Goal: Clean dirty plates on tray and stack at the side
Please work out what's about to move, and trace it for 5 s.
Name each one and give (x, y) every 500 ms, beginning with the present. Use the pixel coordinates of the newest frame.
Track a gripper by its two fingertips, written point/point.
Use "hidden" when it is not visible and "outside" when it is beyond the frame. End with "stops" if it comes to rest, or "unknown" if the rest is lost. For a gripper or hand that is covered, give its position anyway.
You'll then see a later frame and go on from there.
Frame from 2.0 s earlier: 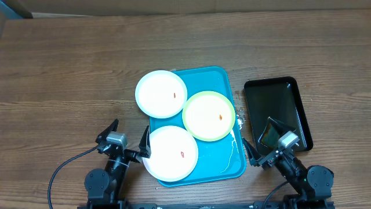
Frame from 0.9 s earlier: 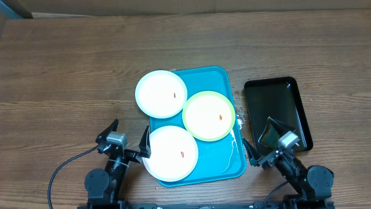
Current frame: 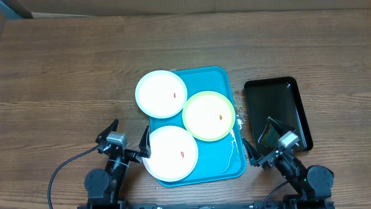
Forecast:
robot's left gripper: (119, 121)/(147, 127) (119, 121)/(147, 127) (119, 121)/(147, 127) (119, 121)/(147, 127) (119, 119)/(148, 126) (134, 118)/(161, 137) (119, 106)/(152, 121) (131, 111)/(158, 110) (135, 109)/(162, 122) (130, 108)/(159, 129) (128, 107)/(157, 128)
robot's right gripper: (244, 138)/(269, 119) (244, 138)/(269, 119) (244, 138)/(269, 119) (244, 138)/(269, 119) (243, 138)/(268, 119) (243, 145)/(264, 122) (259, 118)/(287, 104) (258, 101)/(284, 110) (270, 126)/(282, 135) (276, 128)/(279, 129) (272, 123)/(286, 132)

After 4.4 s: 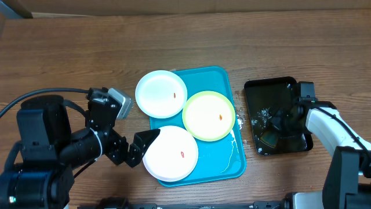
green and yellow sponge: (272, 133) (273, 131) (275, 130) (275, 128) (276, 128) (272, 121) (274, 123) (272, 122) (261, 117) (250, 111) (244, 112)
robot's left gripper: (130, 109)/(159, 131) (128, 108)/(157, 128) (128, 107)/(157, 128) (128, 107)/(157, 128) (128, 107)/(157, 128) (128, 108)/(157, 128) (131, 113)/(160, 129) (122, 122)/(148, 125) (149, 106)/(167, 106) (176, 110)/(187, 109) (184, 120)/(187, 119)
robot's right gripper: (277, 130)/(277, 130) (273, 118)/(287, 126) (275, 135)/(275, 135) (274, 119)/(287, 128) (277, 125)/(277, 125) (270, 111)/(283, 119) (273, 125)/(275, 126) (276, 128)/(276, 128) (267, 111)/(267, 111) (254, 114)/(254, 114) (249, 112)/(249, 112)

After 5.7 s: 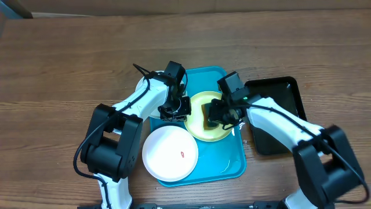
yellow-green plate: (209, 116) (211, 116) (212, 117) (210, 116) (211, 115) (232, 100) (257, 82) (267, 76) (268, 76) (268, 76) (229, 83)
green and yellow sponge: (210, 116) (227, 121) (232, 118) (265, 108) (270, 123) (270, 125) (270, 123) hidden hidden hidden hidden
robot's left gripper: (186, 120)/(186, 120) (187, 118)/(187, 118) (186, 119)/(186, 119) (184, 119)/(184, 119) (187, 116)/(187, 116) (194, 93)/(194, 93) (233, 78)/(233, 78) (246, 70)/(246, 70) (252, 68)/(252, 68) stops
robot's right gripper: (214, 118)/(214, 118) (234, 122)/(234, 122) (241, 119)/(241, 119) (271, 105)/(271, 105) (269, 121)/(276, 125) (293, 99)/(312, 117) (301, 107)/(319, 125) stops

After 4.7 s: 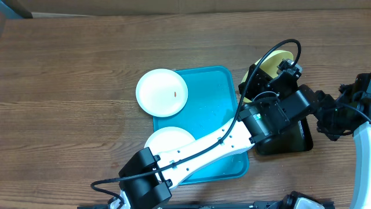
yellow-green plate: (268, 76) (203, 88) (138, 99) (73, 111) (79, 115) (85, 119) stops
pale blue-white plate: (162, 93) (162, 93) (162, 93) (162, 93) (162, 93) (162, 93) (163, 99) (182, 107) (193, 111) stops
robot's left gripper: (252, 68)/(252, 68) (239, 76)/(239, 76) (98, 78)/(98, 78) (56, 131)/(56, 130) (71, 131)/(78, 122) (115, 94)/(139, 91) (137, 97)/(141, 97) (157, 100)/(157, 100) (164, 106)/(172, 105) (166, 104)/(179, 105) (170, 102)/(183, 105)
robot's right gripper: (300, 107)/(319, 125) (300, 107)/(319, 125) (300, 108)/(318, 126) (300, 108)/(318, 126) (300, 108)/(318, 126) (300, 108)/(318, 126) (300, 108)/(318, 126) (281, 106)/(299, 117) (266, 118)/(279, 126) (270, 126)/(270, 127) (268, 118)/(278, 124)

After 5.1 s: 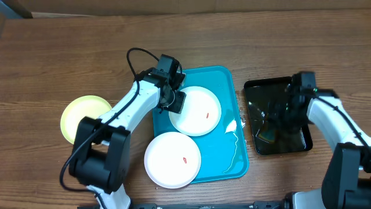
pale blue-white plate: (195, 111) (193, 110) (193, 110) (193, 110) (193, 111) (194, 111) (194, 111) (191, 111) (216, 89) (259, 83) (277, 67)
green and yellow sponge: (269, 129) (270, 131) (264, 105) (208, 98) (215, 101) (223, 105) (231, 108) (271, 108) (268, 124) stops
robot's left gripper: (171, 104)/(182, 107) (178, 111)/(179, 111) (169, 97)/(184, 100) (163, 104)/(171, 104) (171, 108)/(171, 108) (171, 108)/(171, 108) (170, 108)/(171, 108) (168, 107)/(168, 107) (190, 81)/(190, 81) (238, 73)/(238, 73) (256, 58)/(256, 58)
robot's right gripper: (269, 124)/(276, 128) (273, 131)/(273, 131) (265, 105)/(265, 105) (211, 99)/(211, 99) (196, 113)/(196, 113) (220, 114)/(220, 114) (235, 107)/(235, 107) (277, 108)/(277, 108) (269, 120)/(283, 129) (305, 109)/(318, 124) (304, 108)/(317, 124)

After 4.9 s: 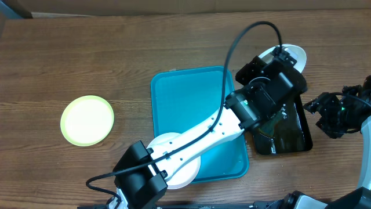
pale blue-white plate: (278, 66) (274, 71) (263, 75) (216, 75) (131, 75) (107, 99) (86, 120) stops
pale pink-white plate: (172, 161) (172, 161) (172, 161) (172, 161) (172, 161) (172, 161) (172, 161) (173, 158) (178, 143) (183, 135) (186, 132)
robot's left gripper: (254, 59)/(254, 59) (257, 58)/(257, 58) (255, 59)/(255, 59) (204, 68)/(204, 68) (90, 90)/(90, 90) (62, 137)/(66, 132) (92, 131)/(107, 120) (132, 144)/(147, 142) (149, 149)/(149, 149) (165, 114)/(169, 115) (157, 131)/(165, 131)
robot's right gripper: (304, 108)/(317, 124) (304, 108)/(317, 124) (304, 109)/(317, 124) (304, 109)/(317, 124) (304, 109)/(317, 124) (304, 108)/(317, 124) (304, 108)/(317, 124) (304, 109)/(317, 125) (304, 109)/(317, 125) (301, 109)/(314, 124) (277, 108)/(293, 118)

